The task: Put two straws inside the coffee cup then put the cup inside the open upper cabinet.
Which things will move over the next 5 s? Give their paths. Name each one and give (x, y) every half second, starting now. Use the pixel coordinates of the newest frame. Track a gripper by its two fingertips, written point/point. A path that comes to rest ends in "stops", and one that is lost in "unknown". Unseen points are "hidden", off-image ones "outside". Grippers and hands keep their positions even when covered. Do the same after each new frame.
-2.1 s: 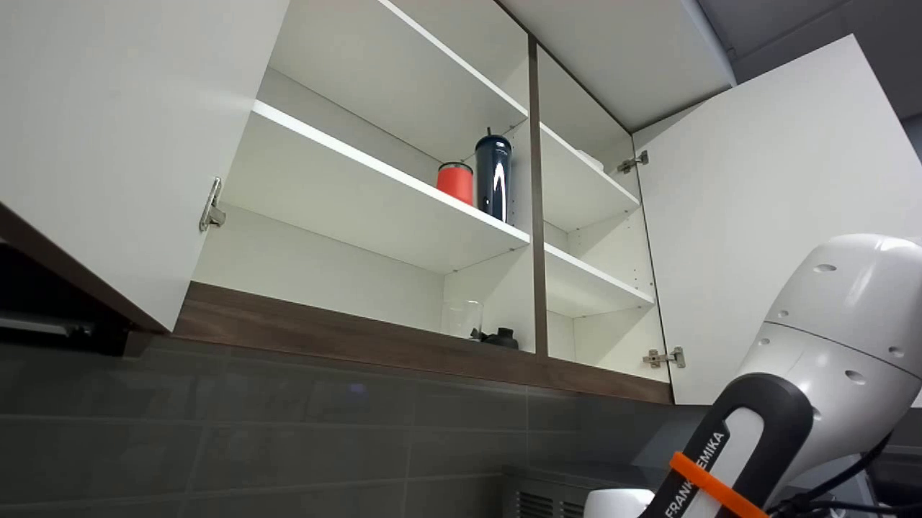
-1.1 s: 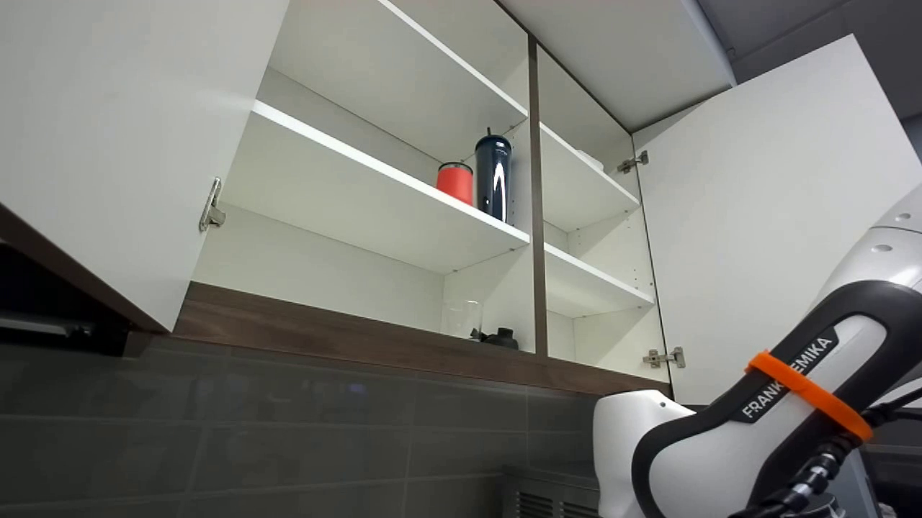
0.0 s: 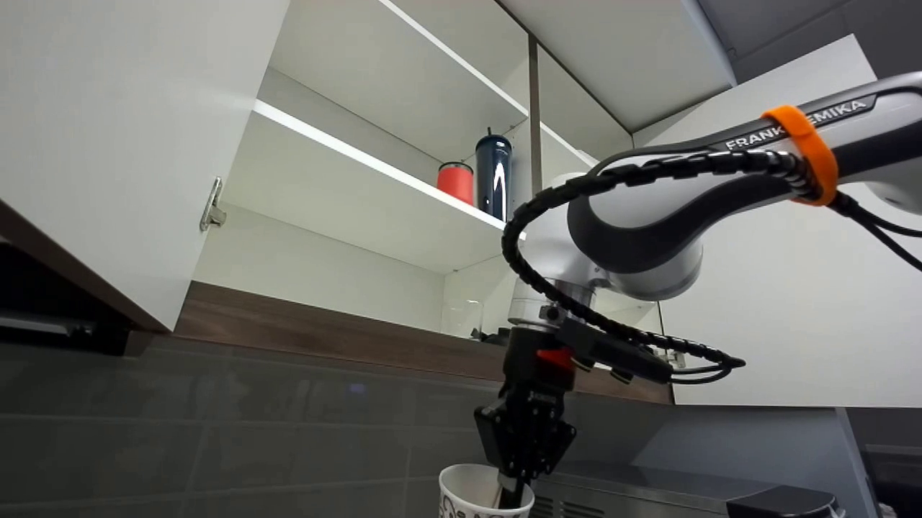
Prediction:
patterned paper coffee cup: (483, 511) (448, 441) (393, 321) (367, 292) (384, 234) (379, 246) (393, 266) (393, 269) (376, 256) (358, 267) (353, 265)
gripper: (510, 516)/(508, 516) (471, 460)/(469, 460) (430, 308)/(428, 307) (404, 286)/(403, 285) (414, 226)/(413, 225) (409, 243)/(408, 242) (423, 259)/(422, 258) (426, 267)/(425, 266) (410, 257)/(408, 256) (393, 265)/(391, 264) (391, 265)/(382, 259)

